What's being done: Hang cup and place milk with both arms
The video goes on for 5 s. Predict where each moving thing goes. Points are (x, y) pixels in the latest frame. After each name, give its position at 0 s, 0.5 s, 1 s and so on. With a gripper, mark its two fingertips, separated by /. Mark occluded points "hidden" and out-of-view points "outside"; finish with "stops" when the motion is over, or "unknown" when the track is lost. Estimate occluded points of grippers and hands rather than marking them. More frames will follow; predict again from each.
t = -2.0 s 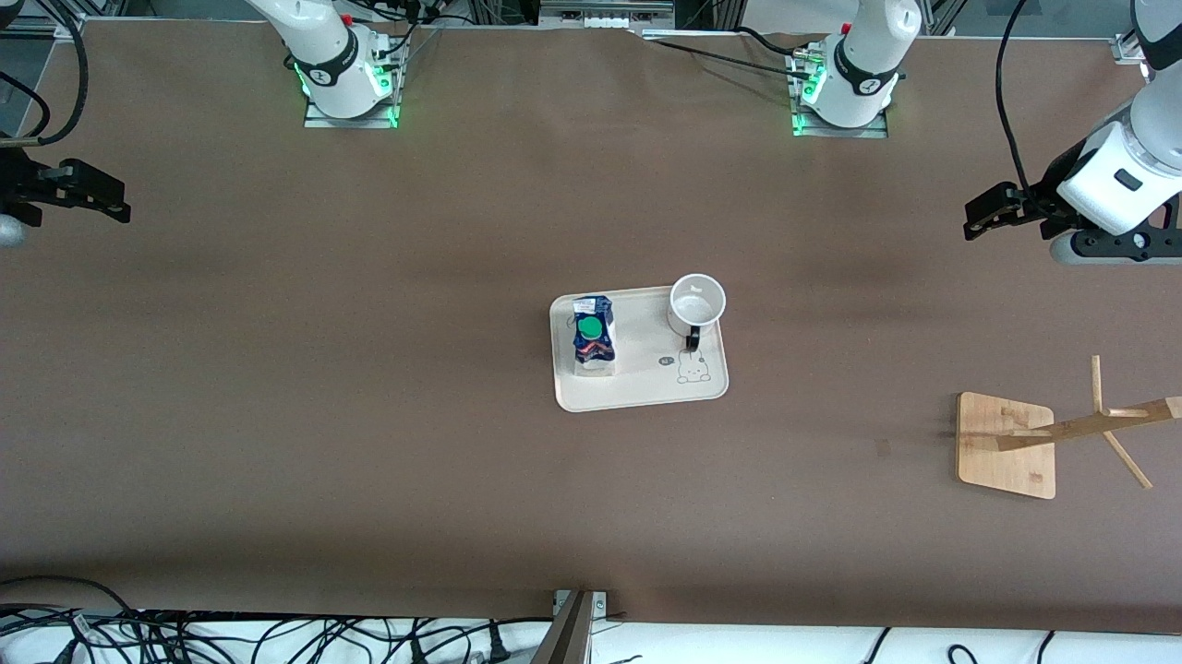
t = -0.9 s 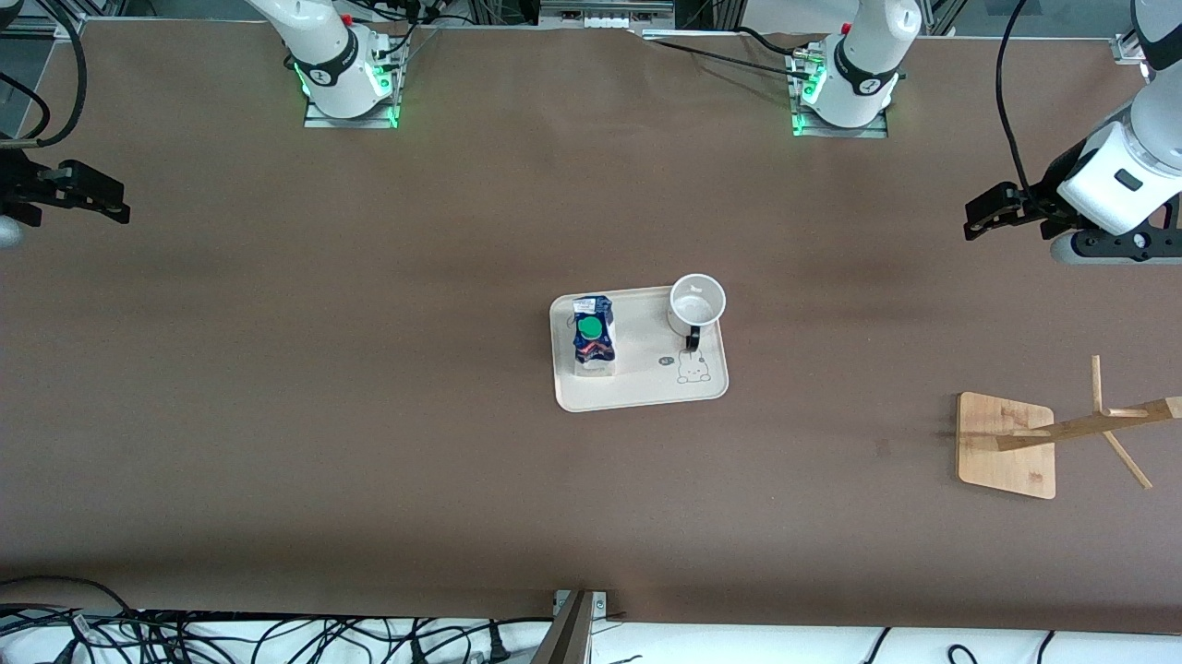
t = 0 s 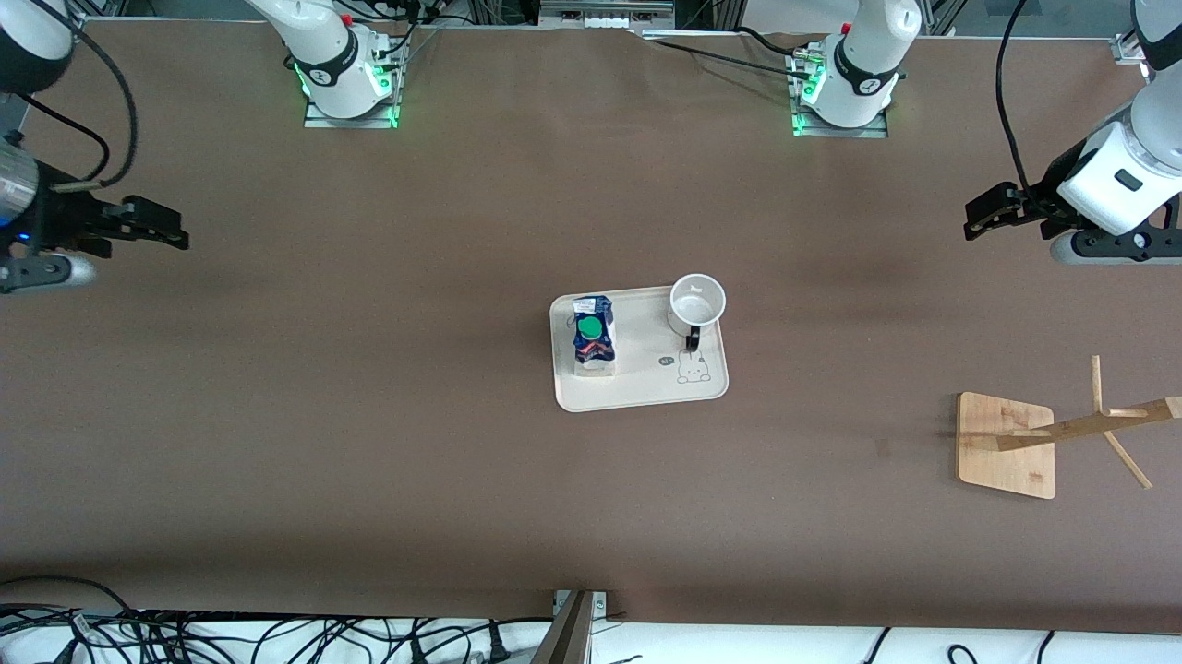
robot's left gripper: (970, 233)/(1040, 233) (970, 235)/(1040, 235) (966, 235)/(1036, 235) (967, 237)/(1037, 237) (967, 237)/(1037, 237) (960, 240)/(1030, 241) (957, 244)/(1025, 244) (952, 245)/(1020, 246) (944, 246)/(1011, 248) stops
robot's right gripper: (114, 251)/(185, 243) (205, 267)/(275, 255) (248, 280)/(313, 265) (325, 292)/(382, 278) (438, 299)/(496, 294) (505, 304)/(564, 304) (540, 311)/(598, 315) (560, 315)/(617, 318) (561, 319)/(618, 322) stops

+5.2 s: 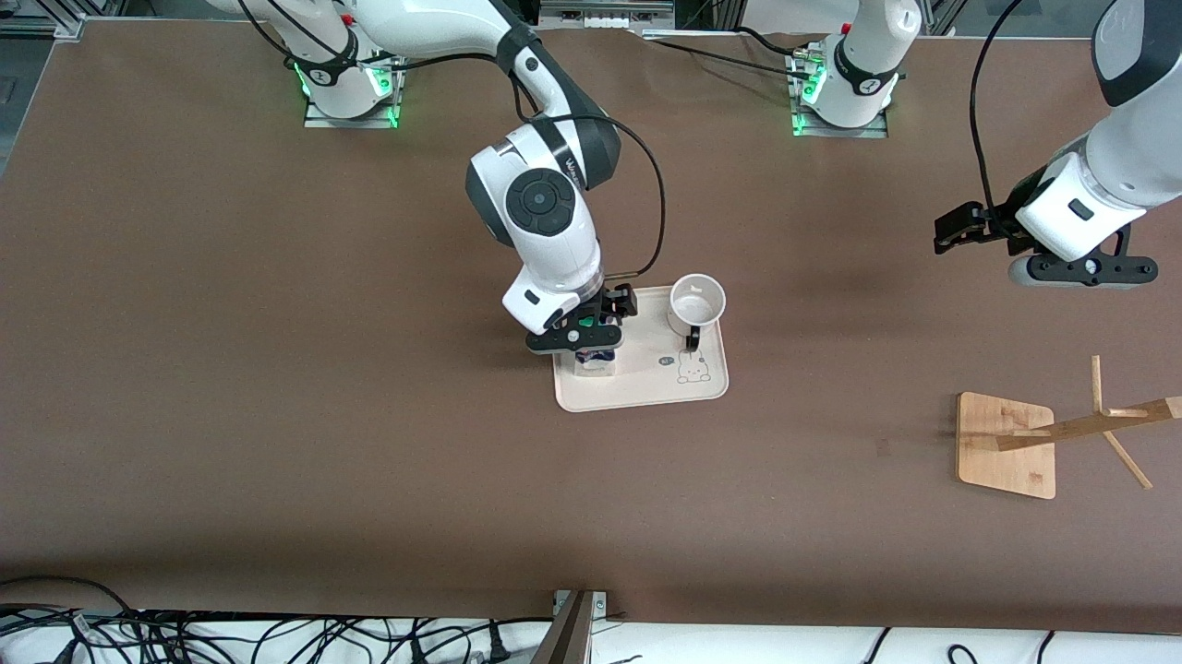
blue and white milk carton: (593, 336) (591, 338) (584, 339) (561, 328) (482, 315) (364, 310) (279, 298) (257, 283) (258, 286) (261, 292) (262, 303)
white smiley mug: (696, 306) (696, 306) (696, 306) (696, 306) (696, 306) hidden hidden hidden hidden (975, 345) (1007, 348)
robot's left gripper: (940, 246)/(1007, 248) (940, 246)/(1007, 248) (902, 257)/(967, 259) (768, 273)/(827, 275) (690, 294)/(743, 296) (651, 295)/(700, 295) (654, 290)/(674, 290) (667, 299)/(671, 299) (776, 300)/(780, 300) (915, 314)/(920, 314) (998, 324)/(1003, 324)
robot's right gripper: (560, 325)/(615, 321) (568, 330)/(602, 327) (563, 335)/(592, 333) (544, 315)/(575, 314) (462, 298)/(496, 298) (306, 294)/(342, 290) (223, 291)/(257, 287) (208, 274)/(242, 269) (221, 294)/(253, 287) (220, 287)/(251, 281) (225, 295)/(255, 289)

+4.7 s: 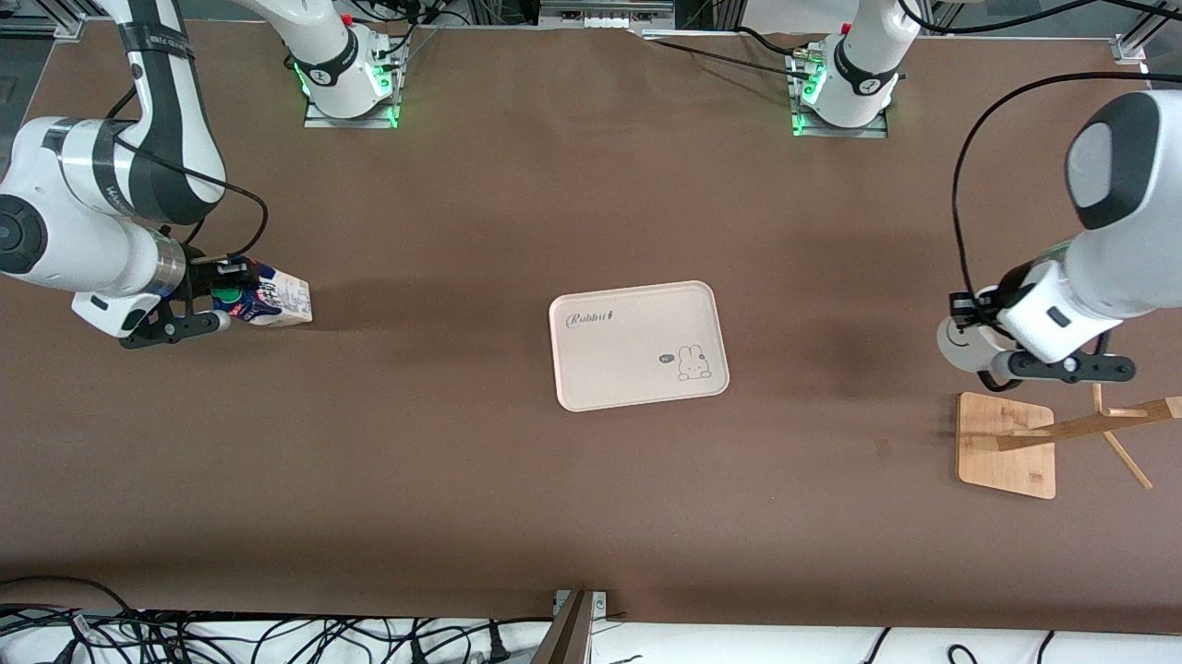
white smiley mug: (975, 345) (1032, 352) (1061, 360) (1068, 373) (1069, 379) (1086, 378) (1096, 378) (1090, 391) (1083, 404) (1080, 413) (1081, 422)
robot's left gripper: (958, 320)/(963, 320) (1021, 324)/(1026, 324) (1054, 330)/(1059, 331) (1052, 342)/(1058, 343) (1048, 348)/(1054, 349) (1075, 346)/(1080, 347) (1084, 346)/(1092, 348) (1055, 335)/(1102, 347) (1009, 262)/(1079, 287) (1022, 240)/(1091, 261) (1016, 242)/(1085, 259)
robot's right gripper: (222, 289)/(251, 283) (222, 303)/(252, 298) (199, 305)/(251, 296) (165, 305)/(224, 295) (128, 294)/(190, 288) (91, 267)/(157, 261) (40, 238)/(114, 232) (50, 246)/(128, 238) (51, 227)/(130, 217) (38, 216)/(118, 208) (45, 217)/(124, 208)

